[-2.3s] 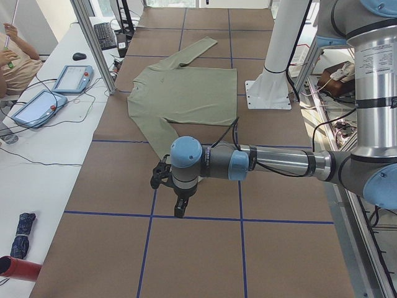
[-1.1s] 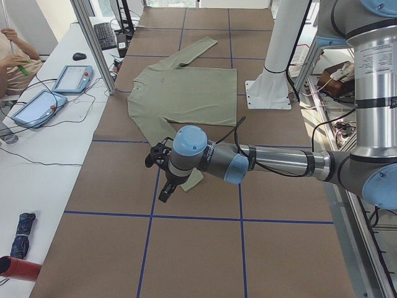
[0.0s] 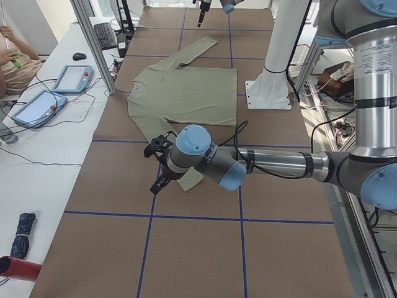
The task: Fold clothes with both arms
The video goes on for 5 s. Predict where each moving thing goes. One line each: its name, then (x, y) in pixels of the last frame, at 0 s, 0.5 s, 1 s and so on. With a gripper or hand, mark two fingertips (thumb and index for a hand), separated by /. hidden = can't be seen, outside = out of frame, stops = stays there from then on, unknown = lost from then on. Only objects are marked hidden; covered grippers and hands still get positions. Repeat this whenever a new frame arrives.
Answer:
robot's left gripper: (156, 190)/(172, 174) (157, 191)/(172, 175) (157, 192)/(172, 176) (157, 193)/(172, 176) (158, 194)/(173, 177) (158, 194)/(173, 178) (158, 195)/(173, 178) (158, 196)/(173, 179) (159, 197)/(174, 180) stops
robot's right gripper: (199, 29)/(199, 25) (204, 37)/(204, 34) (207, 39)/(207, 36) (207, 40)/(207, 37) (207, 40)/(207, 38) (206, 38)/(206, 38) (202, 32)/(202, 32) (186, 32)/(186, 32) (166, 42)/(166, 42) (154, 72)/(155, 72) (160, 83)/(160, 83)

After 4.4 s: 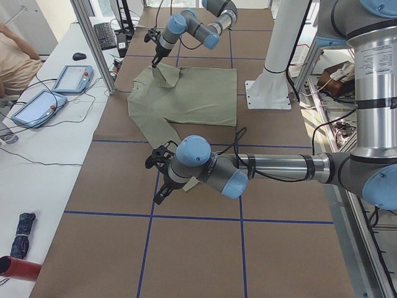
hand on the left: outside outside (3, 32)/(5, 37) (2, 26)/(5, 30) (3, 27)/(6, 31) (3, 34)/(7, 38) (4, 41)/(9, 45) (4, 43)/(9, 47) (5, 46)/(10, 49) (5, 48)/(11, 51) (6, 49)/(12, 52)
robot's left gripper: (159, 199)/(174, 182) (159, 200)/(174, 183) (159, 201)/(174, 183) (159, 199)/(174, 181) (148, 184)/(165, 169) (152, 166)/(170, 154) (168, 165)/(183, 155) (182, 173)/(197, 164) (190, 179)/(204, 171) (193, 183)/(207, 175) (197, 181)/(204, 176)
robot's right gripper: (154, 67)/(154, 67) (160, 83)/(160, 82) (158, 84)/(158, 84) (154, 86)/(155, 84) (147, 82)/(155, 75) (148, 62)/(154, 54) (157, 39)/(159, 32) (177, 19)/(176, 13) (187, 12)/(186, 7) stops

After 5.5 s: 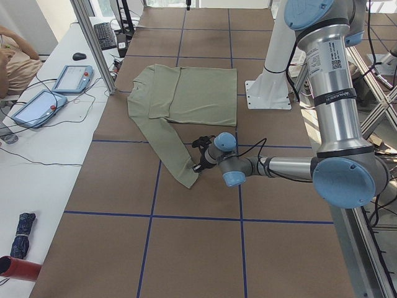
olive green long-sleeve shirt: (177, 106) (177, 103) (178, 100) (179, 96) stops
robot's left gripper: (198, 171)/(198, 170) (177, 143)/(177, 143) (154, 99)/(154, 99) (149, 59)/(149, 59) (167, 57)/(167, 57) (176, 60)/(177, 59) (176, 63)/(183, 55) (167, 76)/(177, 68) (156, 94)/(169, 87) (154, 104)/(167, 95) (155, 104)/(168, 96)
robot's right gripper: (188, 12)/(187, 6) (190, 12)/(189, 6) (190, 12)/(189, 6) (190, 11)/(189, 6) (190, 11)/(189, 6) (189, 11)/(189, 6) (187, 13)/(185, 7) (177, 29)/(176, 24) (169, 59)/(169, 51) (167, 78)/(168, 69) (170, 84)/(170, 76)

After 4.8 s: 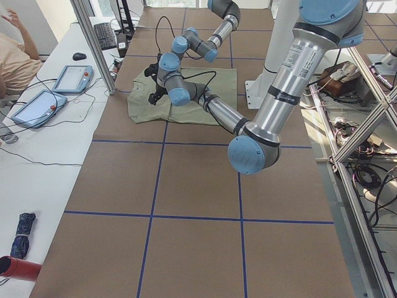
hand on the right: (3, 17)/(8, 9) (6, 17)/(9, 10) (10, 17)/(10, 11) (10, 17)/(10, 11) (8, 14)/(16, 13) (10, 15)/(18, 13) (10, 16)/(15, 12) (8, 17)/(12, 12) (7, 17)/(9, 12) (8, 19)/(8, 14) (9, 20)/(7, 16)
robot's left gripper: (155, 104)/(168, 96) (155, 104)/(168, 96) (155, 105)/(168, 96) (155, 105)/(168, 97) (155, 105)/(168, 97) (155, 106)/(168, 97) (155, 105)/(168, 97) (156, 104)/(168, 96) (156, 104)/(168, 96) (157, 106)/(168, 96) (177, 109)/(185, 96)
robot's right gripper: (169, 83)/(169, 75) (170, 85)/(170, 78) (170, 87)/(170, 81) (170, 87)/(170, 82) (170, 88)/(170, 83) (170, 85)/(170, 85) (165, 75)/(165, 75) (162, 64)/(162, 63) (162, 67)/(161, 61) (169, 67)/(169, 58) (195, 54)/(196, 49)

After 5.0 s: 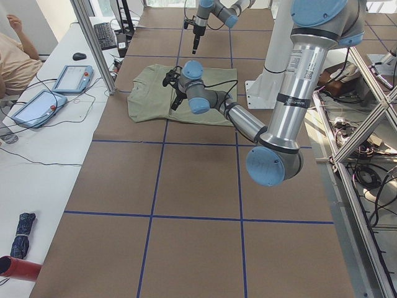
hand on the right: (9, 20)/(7, 16) (7, 26)/(4, 24) (5, 33)/(1, 32) (5, 35)/(1, 34) (5, 35)/(1, 34) (5, 35)/(1, 33) (6, 33)/(2, 32) (7, 28)/(3, 25) (9, 21)/(6, 17) (11, 14)/(8, 8) (10, 13)/(7, 7)
robot's left gripper: (175, 108)/(184, 96) (209, 111)/(211, 98) (231, 122)/(229, 111) (237, 124)/(235, 115) (238, 125)/(236, 115) (238, 126)/(237, 117) (238, 127)/(236, 118) stops
robot's right gripper: (194, 55)/(195, 49) (218, 55)/(221, 50) (228, 56)/(230, 53) stops

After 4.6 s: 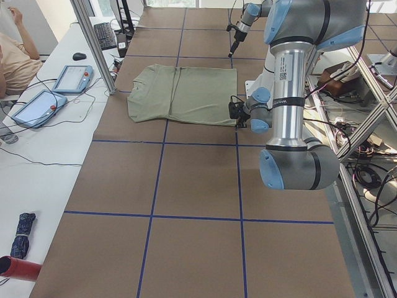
robot's left gripper: (236, 127)/(235, 119) (236, 127)/(235, 121) (235, 122)/(235, 122) (232, 117)/(232, 117) (230, 108)/(230, 108) stops
robot's right gripper: (229, 58)/(231, 55) (229, 58)/(231, 55) (229, 58)/(231, 55) (230, 60)/(234, 57) (232, 66)/(236, 63) (234, 70)/(238, 67) (234, 71)/(238, 68) (234, 72)/(237, 68) (234, 72)/(237, 69) (232, 71)/(234, 69) (232, 70)/(233, 70)

